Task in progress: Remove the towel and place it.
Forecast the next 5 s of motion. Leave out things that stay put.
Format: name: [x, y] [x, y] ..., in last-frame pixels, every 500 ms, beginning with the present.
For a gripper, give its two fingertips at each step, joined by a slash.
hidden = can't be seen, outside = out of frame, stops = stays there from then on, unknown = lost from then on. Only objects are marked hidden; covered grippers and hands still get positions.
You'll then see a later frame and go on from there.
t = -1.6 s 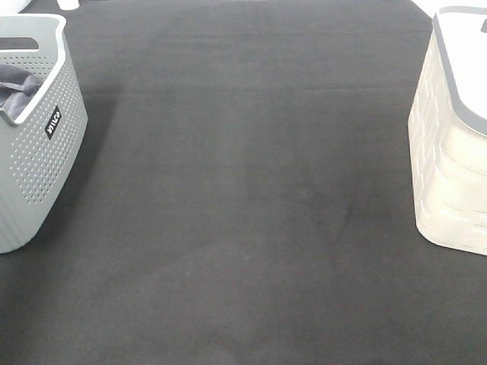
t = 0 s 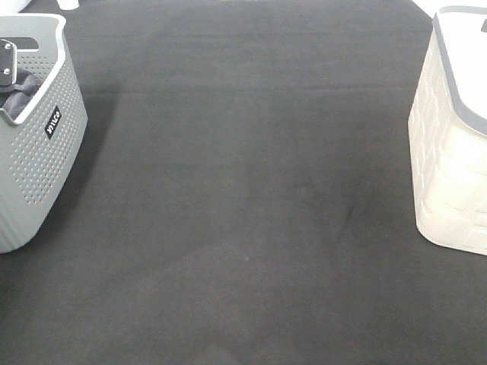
grey-purple towel: [14, 90] [14, 90] [14, 90] hidden hidden [11, 70] [27, 47] [90, 50] [170, 61] [224, 70] [226, 74]
right gripper: outside outside outside outside outside outside outside outside outside [279, 131]/[285, 120] [232, 123]/[248, 110]

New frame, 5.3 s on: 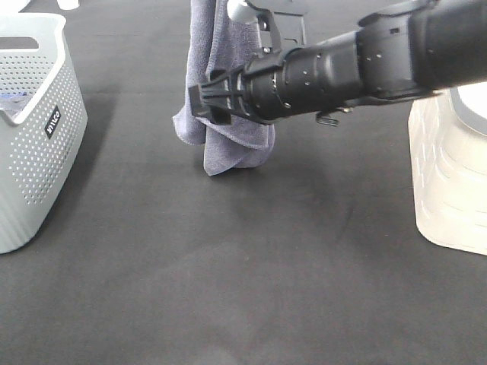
grey-purple towel: [227, 76] [233, 80] [239, 80] [239, 80] [240, 80] [239, 78] [225, 78] [219, 78] stops
right gripper: [207, 119]/[228, 105] [209, 113]/[233, 104] [232, 104]/[249, 99] [244, 132]/[258, 125] [255, 141]/[265, 135] [267, 140]/[273, 136] [258, 143]/[264, 139] [256, 143]/[262, 139] [263, 136]/[268, 133] [263, 121]/[269, 118] [255, 126]/[260, 123]

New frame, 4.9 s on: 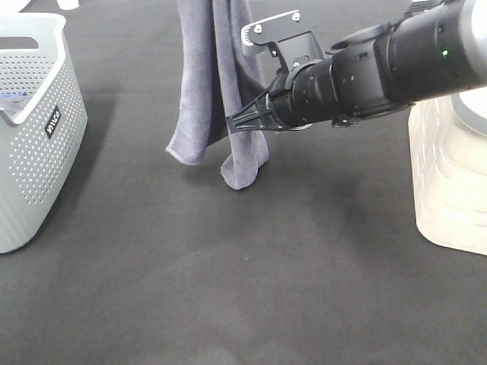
grey-purple towel: [221, 81] [217, 85] [224, 95] [247, 114] [246, 102] [258, 86] [242, 72] [231, 35] [242, 36] [239, 39] [248, 37]
right gripper: [260, 123]/[266, 120] [221, 144]/[226, 139] [229, 174]/[232, 168] [302, 211]/[303, 206] [311, 146]/[312, 140] [339, 38]/[341, 32] [318, 15]/[320, 10] outside outside outside outside

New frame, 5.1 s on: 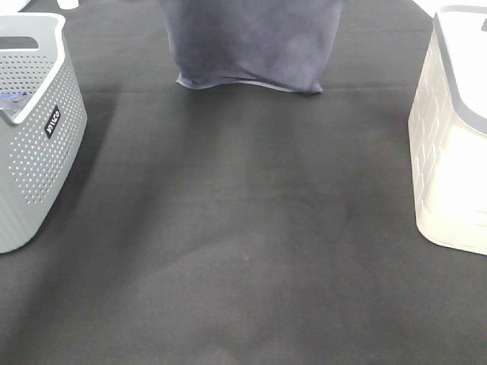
grey-purple towel: [250, 36] [252, 69] [254, 101] [254, 131] [252, 148] [249, 159] [248, 169] [248, 179] [244, 185] [240, 190] [239, 198]
left gripper: outside outside outside [149, 174]/[155, 176] [139, 199]/[146, 200] [133, 219]/[140, 221] [129, 233]/[136, 235] [126, 241]/[133, 243] [121, 246]/[128, 249] [115, 251]/[121, 254] [101, 256]/[113, 265]
right gripper: outside outside outside [361, 151]/[366, 152] [363, 176]/[369, 178] [362, 192]/[368, 194] [364, 212]/[371, 214] [369, 235]/[376, 237] [368, 241]/[389, 243] [368, 247]/[403, 247] [368, 229]/[407, 229]

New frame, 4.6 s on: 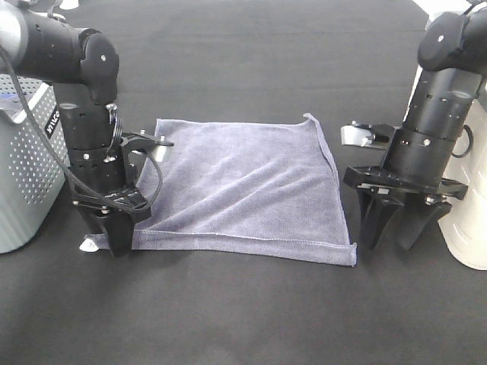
grey-purple towel: [239, 192] [240, 199] [240, 207] [241, 209] [241, 210] [240, 210] [240, 210] [240, 210] [240, 210] [238, 208] [234, 203]
left gripper: [114, 252]/[120, 255] [97, 257]/[111, 267] [81, 263]/[101, 278] [75, 254]/[104, 274] [96, 218]/[131, 236] [135, 159]/[172, 170] [183, 131]/[215, 140] [207, 146]/[233, 154] [207, 151]/[222, 157] [196, 141]/[201, 144] [170, 121]/[174, 124]
right gripper: [368, 248]/[406, 248] [368, 224]/[407, 224] [369, 200]/[409, 200] [370, 190]/[409, 190] [370, 190]/[409, 190] [372, 183]/[412, 184] [375, 174]/[415, 175] stops

